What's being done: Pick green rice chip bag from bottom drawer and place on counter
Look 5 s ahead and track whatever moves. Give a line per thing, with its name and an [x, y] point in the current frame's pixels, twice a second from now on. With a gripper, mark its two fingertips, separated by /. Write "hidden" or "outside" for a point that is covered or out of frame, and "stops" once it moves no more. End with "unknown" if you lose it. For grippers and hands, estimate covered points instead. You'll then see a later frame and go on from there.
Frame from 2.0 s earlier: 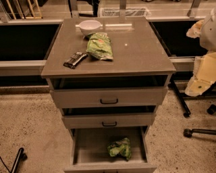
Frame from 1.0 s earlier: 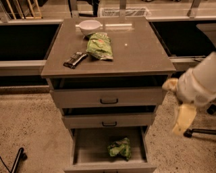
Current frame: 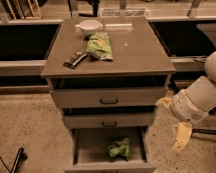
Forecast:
robot gripper: [156, 104]/[173, 150] [146, 108]/[163, 150] [137, 113]/[152, 151] [135, 113]/[151, 151] [130, 120]/[141, 155] [127, 126]/[131, 160] [126, 126]/[127, 159] [124, 128]/[126, 160] [120, 133]/[125, 163] [118, 135]/[122, 164] [116, 135]/[118, 163]

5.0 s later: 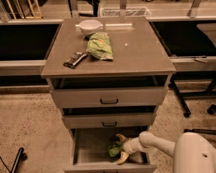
green rice chip bag: [120, 148] [119, 149] [119, 148] [120, 148] [120, 148] [124, 144] [127, 140] [124, 133] [119, 118] [115, 103] [114, 91]
robot gripper: [116, 135]/[118, 163] [115, 137]/[116, 158] [116, 138]/[117, 154] [119, 139]/[119, 150] [121, 140]/[121, 146] [126, 137]/[126, 144] [132, 134]/[132, 141] [128, 127]/[129, 135] [124, 112]/[125, 120] [119, 96]/[121, 104] [118, 82]/[121, 91]

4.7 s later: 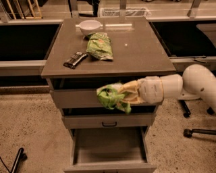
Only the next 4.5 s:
green rice chip bag: [114, 98] [115, 88] [114, 83] [117, 67] [127, 48] [141, 43] [145, 46] [146, 54] [147, 58] [147, 58]
robot gripper: [118, 91]/[120, 99] [119, 78]/[121, 87] [118, 71]/[120, 81] [121, 54]/[123, 64] [129, 36]/[132, 46] [142, 30]/[144, 40] [146, 33]/[148, 43] [144, 35]/[149, 50] [147, 20]/[158, 57] [153, 8]/[165, 60]

